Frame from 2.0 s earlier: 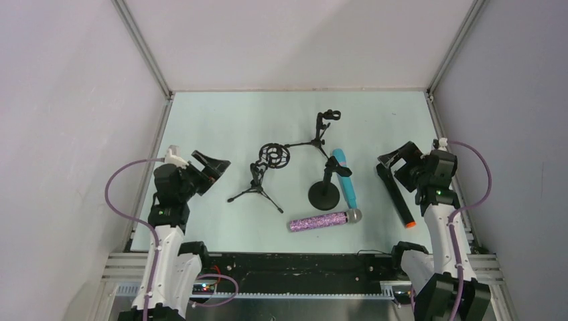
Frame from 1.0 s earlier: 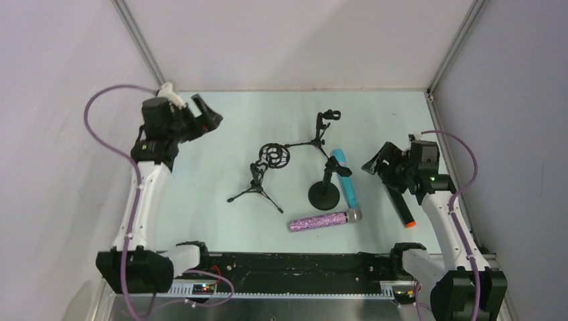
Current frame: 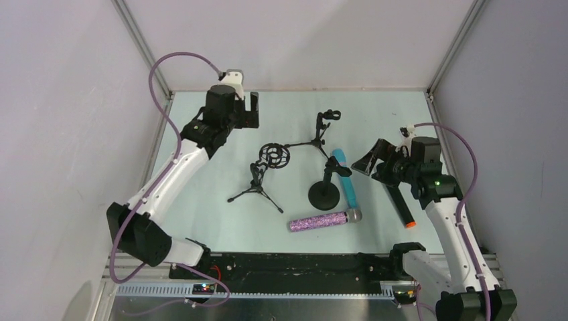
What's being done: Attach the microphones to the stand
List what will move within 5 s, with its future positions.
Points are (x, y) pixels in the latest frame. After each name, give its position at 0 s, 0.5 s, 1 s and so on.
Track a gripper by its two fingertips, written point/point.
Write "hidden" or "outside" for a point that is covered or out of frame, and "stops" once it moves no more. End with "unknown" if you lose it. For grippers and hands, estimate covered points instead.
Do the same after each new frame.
robot's left gripper: (229, 112)/(256, 113) (227, 105)/(255, 107) (226, 105)/(254, 106) (224, 105)/(253, 106) (224, 100)/(252, 101) (207, 100)/(234, 96) (211, 99)/(237, 96) stops
robot's right gripper: (353, 166)/(371, 175) (345, 159)/(358, 167) (337, 164)/(347, 176) (329, 163)/(337, 175) (328, 162)/(334, 172) (329, 163)/(333, 171) (333, 164)/(337, 171) (333, 164)/(337, 171) (333, 164)/(338, 171) (332, 163)/(339, 170) (333, 162)/(342, 169)

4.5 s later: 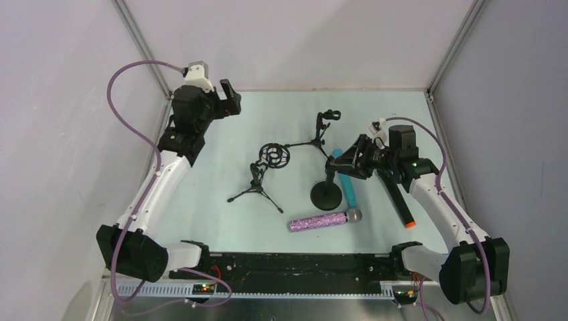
black round-base microphone stand: (329, 184) (330, 184) (330, 184) (330, 184) (330, 184) (330, 184) (327, 183) (322, 179) (312, 179) stops
robot's right gripper: (333, 163)/(339, 170) (333, 162)/(345, 170) (344, 150)/(363, 155) (333, 163)/(351, 143) (334, 173)/(345, 148) (335, 178)/(339, 162) (333, 169)/(334, 167) (327, 166)/(327, 164) (317, 165)/(318, 162) (312, 167)/(316, 148) (316, 164)/(324, 142)

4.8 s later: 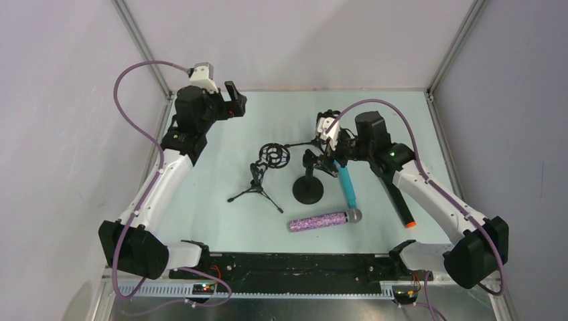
black microphone with orange end: (395, 194) (395, 194) (395, 194) (395, 194) (395, 194) (394, 194) (388, 191) (382, 189) (377, 187) stops
robot's right gripper: (315, 166)/(322, 143) (319, 163)/(328, 141) (326, 151)/(339, 127) (360, 125)/(378, 116) (398, 134)/(409, 151) (380, 167)/(402, 179) (380, 181)/(393, 185) (375, 174)/(387, 180) (371, 167)/(396, 173) (372, 172)/(394, 179) (369, 176)/(385, 182)

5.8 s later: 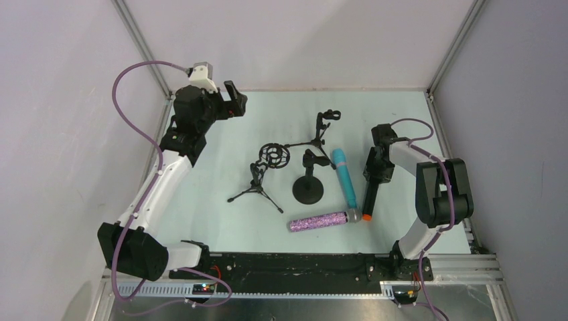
black microphone with orange end: (373, 187) (373, 186) (378, 171) (384, 145) (381, 134) (376, 138) (370, 140) (364, 143) (356, 145) (348, 146) (335, 148)
robot's left gripper: (221, 99)/(246, 97) (221, 99)/(246, 97) (221, 99)/(246, 97) (221, 99)/(246, 97) (226, 98)/(250, 97) (250, 96)/(270, 105) (285, 119)/(297, 141) (298, 127)/(300, 155) (307, 132)/(303, 161) (316, 141)/(310, 168) (313, 145)/(311, 170)
robot's right gripper: (368, 178)/(379, 182) (369, 178)/(378, 181) (374, 162)/(384, 164) (376, 131)/(386, 132) (374, 126)/(385, 122) (366, 134)/(376, 127) (360, 136)/(369, 128) (353, 140)/(361, 132) (345, 142)/(353, 134) (343, 142)/(351, 134) (320, 147)/(327, 139)

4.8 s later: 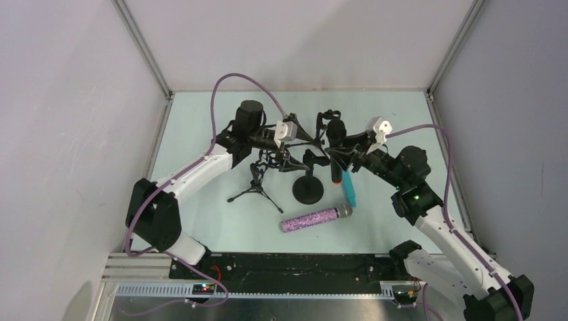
black microphone with orange end: (336, 149) (331, 145) (332, 140) (337, 137) (335, 135) (337, 135) (352, 135) (353, 137) (350, 137) (346, 138) (341, 140)
robot's left gripper: (314, 142)/(311, 168) (314, 148)/(312, 172) (312, 145)/(311, 170) (316, 149)/(314, 175) (313, 146)/(315, 171) (314, 147)/(315, 172) (315, 146)/(315, 172) (316, 143)/(315, 170) (315, 144)/(314, 171) (315, 145)/(314, 171) (315, 157)/(315, 159)
robot's right gripper: (327, 147)/(333, 138) (318, 141)/(326, 133) (322, 140)/(330, 131) (333, 132)/(342, 126) (323, 130)/(332, 124) (327, 129)/(337, 123) (343, 130)/(353, 124) (344, 134)/(352, 126) (340, 133)/(348, 126) (336, 135)/(344, 127) (332, 136)/(339, 128)

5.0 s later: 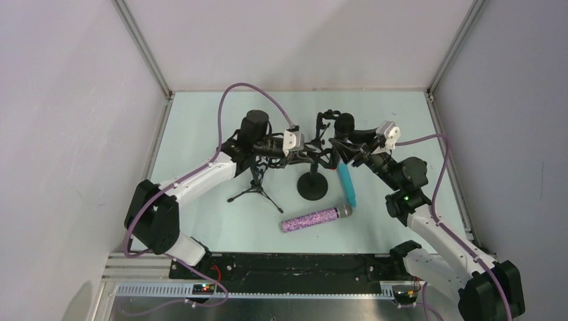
robot's left gripper: (315, 158)/(315, 159) (315, 156)/(315, 161) (315, 155)/(315, 161) (315, 147)/(314, 171) (314, 146)/(314, 173) (313, 142)/(314, 168) (307, 134)/(310, 160) (303, 140)/(307, 164) (311, 148)/(315, 169) (314, 152)/(317, 169) (316, 156)/(317, 165)
robot's right gripper: (331, 137)/(339, 129) (321, 139)/(328, 131) (320, 138)/(328, 130) (316, 143)/(333, 127) (316, 145)/(336, 125) (324, 151)/(345, 130) (332, 163)/(353, 144) (337, 168)/(357, 151) (342, 167)/(362, 151) stops

